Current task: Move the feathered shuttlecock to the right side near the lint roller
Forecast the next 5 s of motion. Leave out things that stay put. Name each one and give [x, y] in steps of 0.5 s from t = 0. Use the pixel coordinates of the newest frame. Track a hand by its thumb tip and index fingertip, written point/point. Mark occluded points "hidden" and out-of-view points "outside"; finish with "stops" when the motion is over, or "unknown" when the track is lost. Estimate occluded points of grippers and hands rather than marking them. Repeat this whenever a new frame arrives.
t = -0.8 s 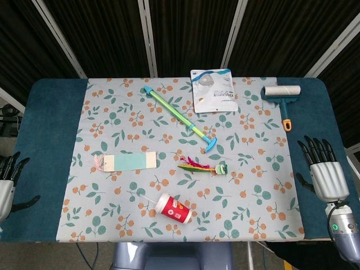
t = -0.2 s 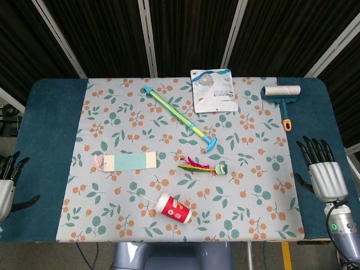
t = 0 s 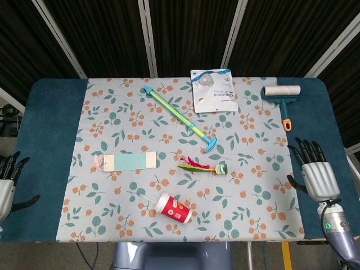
feathered shuttlecock: [203, 167] [203, 167] [203, 167] [203, 167] [203, 167] [203, 167] [203, 167] [204, 161] [206, 150] [230, 143] [245, 141]
right robot hand: [288, 175]/[288, 146] [245, 166]/[244, 145] [210, 165]/[208, 150] [193, 173]/[191, 159] [187, 172]/[186, 161] [184, 168]/[185, 161] [186, 166]/[186, 162] [192, 160]/[192, 155] [204, 148]/[205, 143] [233, 136]/[236, 132] [249, 138]/[251, 134]

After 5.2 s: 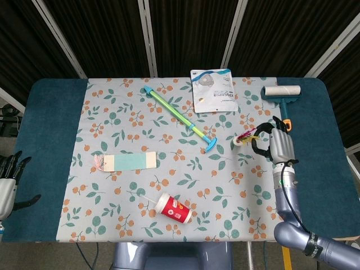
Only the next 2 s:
feathered shuttlecock: [245, 138] [245, 141] [252, 144] [255, 145] [256, 143]
right robot hand: [254, 140]/[255, 136] [257, 142]/[260, 138] [260, 146]/[263, 141] [261, 146]/[264, 141] [263, 146]/[267, 137]

